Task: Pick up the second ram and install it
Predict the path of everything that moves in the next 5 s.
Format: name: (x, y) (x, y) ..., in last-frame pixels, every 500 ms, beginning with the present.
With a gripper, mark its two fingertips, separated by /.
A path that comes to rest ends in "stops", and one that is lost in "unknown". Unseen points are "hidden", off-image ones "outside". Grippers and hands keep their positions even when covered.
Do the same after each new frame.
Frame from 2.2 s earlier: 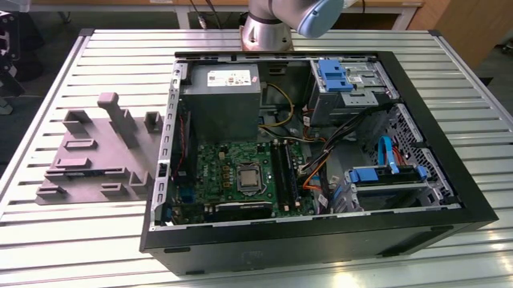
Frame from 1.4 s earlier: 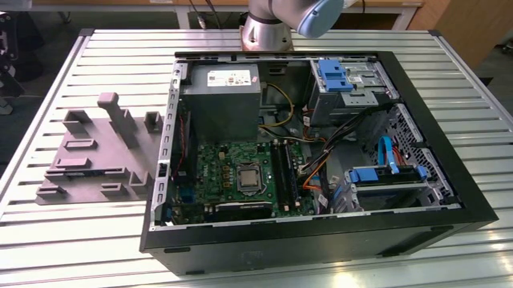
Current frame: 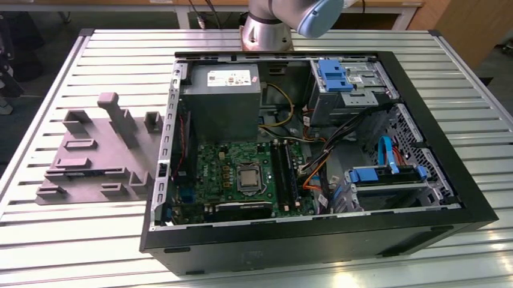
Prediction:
gripper: (17, 97)/(17, 97) (17, 98)/(16, 98) (18, 99)/(17, 99) (21, 102)/(21, 102) (25, 105)/(24, 107) (29, 107)/(25, 114) (34, 109)/(27, 120) (36, 110)/(28, 123) (37, 110)/(28, 124) stops

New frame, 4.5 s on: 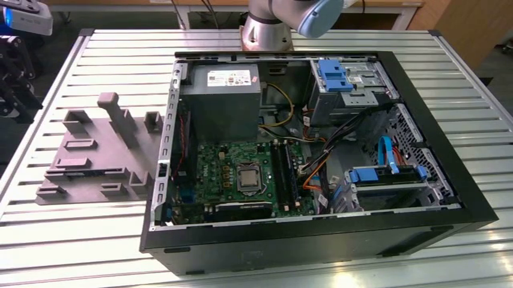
gripper: (37, 111)/(29, 124) (39, 113)/(31, 126) (42, 117)/(34, 130) (45, 123)/(38, 136) (46, 123)/(38, 136) (46, 123)/(39, 137) (47, 124)/(39, 137) (47, 124)/(40, 138) (48, 126)/(41, 139) stops

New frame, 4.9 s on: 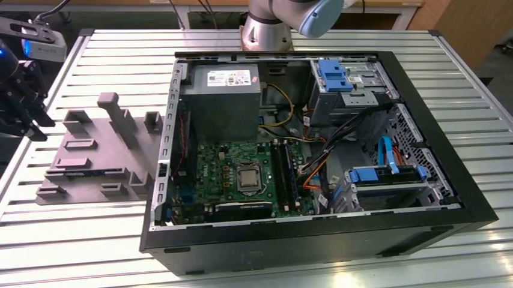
gripper: (50, 128)/(42, 142) (50, 129)/(43, 143) (51, 131)/(44, 145) (52, 133)/(44, 146) (54, 136)/(47, 149) (57, 138)/(50, 151) (60, 141)/(53, 154) (61, 144)/(54, 156) (64, 147)/(57, 160) (67, 151)/(60, 164) (70, 154)/(63, 167)

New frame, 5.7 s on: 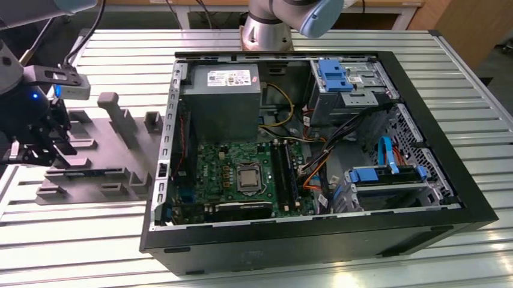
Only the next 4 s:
gripper: (72, 156)/(66, 169) (73, 158)/(67, 171) (76, 161)/(70, 173) (80, 163)/(74, 176) (82, 165)/(77, 178) (83, 166)/(77, 178) (85, 167)/(79, 180) stops

